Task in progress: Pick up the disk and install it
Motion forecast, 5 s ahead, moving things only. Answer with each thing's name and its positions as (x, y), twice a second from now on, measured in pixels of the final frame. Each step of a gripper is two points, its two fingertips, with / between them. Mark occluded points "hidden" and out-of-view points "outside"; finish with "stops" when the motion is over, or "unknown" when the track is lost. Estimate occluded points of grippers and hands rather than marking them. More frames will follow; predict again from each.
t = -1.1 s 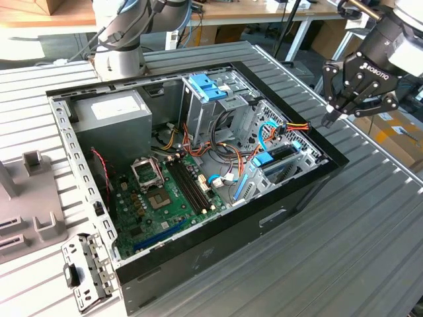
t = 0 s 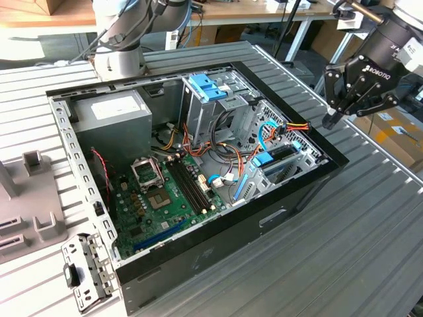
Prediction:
gripper: (327, 123)/(327, 123) (328, 124)/(328, 124) (328, 125)/(328, 125) (326, 124)/(329, 125) (323, 123)/(333, 126) (323, 124)/(333, 126) (320, 126)/(330, 128) (316, 129)/(326, 132) (313, 128)/(322, 132) (308, 125)/(318, 128) (305, 122)/(314, 125)

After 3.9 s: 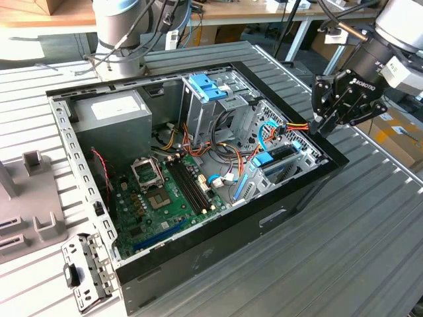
gripper: (313, 129)/(323, 132) (309, 126)/(319, 129) (306, 122)/(315, 126) (304, 120)/(313, 123) (304, 121)/(314, 124) (307, 123)/(317, 127) (307, 123)/(316, 127) stops

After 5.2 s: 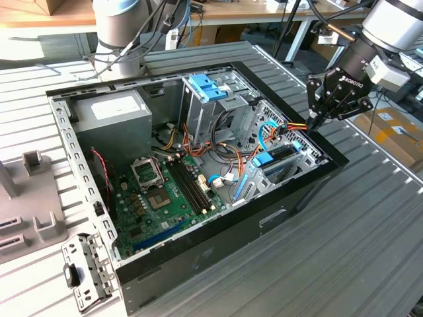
black SATA power connector with coloured wires: (309, 127) (310, 127) (310, 126) (310, 126) (311, 125) (305, 127) (301, 130) (298, 132) (295, 134) (292, 136) (291, 138)
gripper: (310, 125)/(313, 126) (310, 125)/(313, 126) (310, 124)/(314, 125) (311, 122)/(314, 124) (311, 123)/(314, 124) (305, 125)/(309, 126) (302, 127)/(305, 128) (300, 129)/(303, 130) (297, 130)/(301, 131) (294, 132)/(297, 133) (292, 133)/(295, 135)

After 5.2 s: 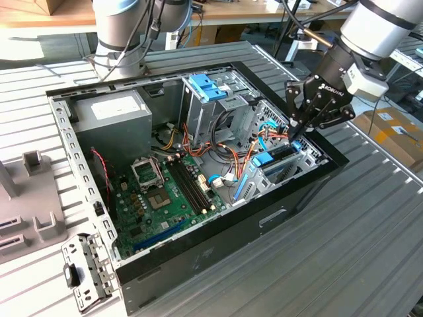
black SATA power connector with coloured wires: (290, 138) (289, 138) (288, 139) (287, 139) (285, 140) (284, 141) (283, 141) (281, 142) (278, 143) stops
gripper: (291, 134)/(295, 135) (290, 135)/(293, 136) (288, 136)/(292, 137) (288, 136)/(292, 137) (287, 136)/(291, 138) (285, 138)/(289, 139) (284, 138)/(288, 139) (283, 138)/(286, 140) (280, 139)/(283, 141) stops

